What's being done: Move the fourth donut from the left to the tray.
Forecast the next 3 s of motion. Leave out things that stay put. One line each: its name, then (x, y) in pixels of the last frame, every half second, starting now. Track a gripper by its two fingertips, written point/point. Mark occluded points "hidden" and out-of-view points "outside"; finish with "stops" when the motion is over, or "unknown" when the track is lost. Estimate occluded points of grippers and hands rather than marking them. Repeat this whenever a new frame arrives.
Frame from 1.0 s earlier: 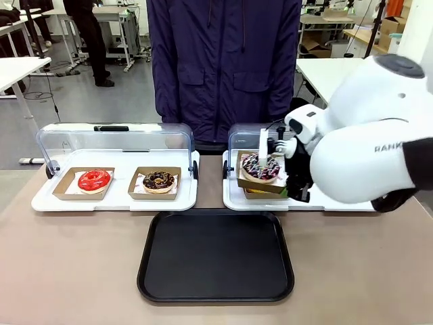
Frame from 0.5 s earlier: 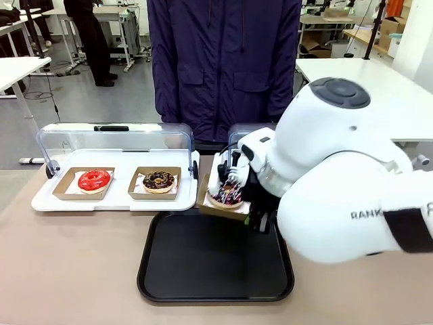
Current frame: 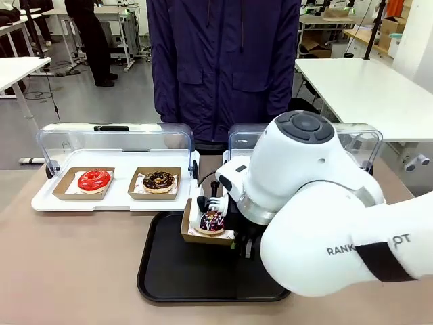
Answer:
sprinkled chocolate donut with white drizzle in a cardboard box: (212, 223) (213, 231) (214, 239) (214, 244) stops
robot's right gripper: (234, 246)/(234, 247) (232, 260)/(232, 260) (234, 267)/(234, 268) (235, 259)/(236, 281) (236, 250)/(237, 282) (247, 225)/(247, 260) (251, 221)/(252, 258)

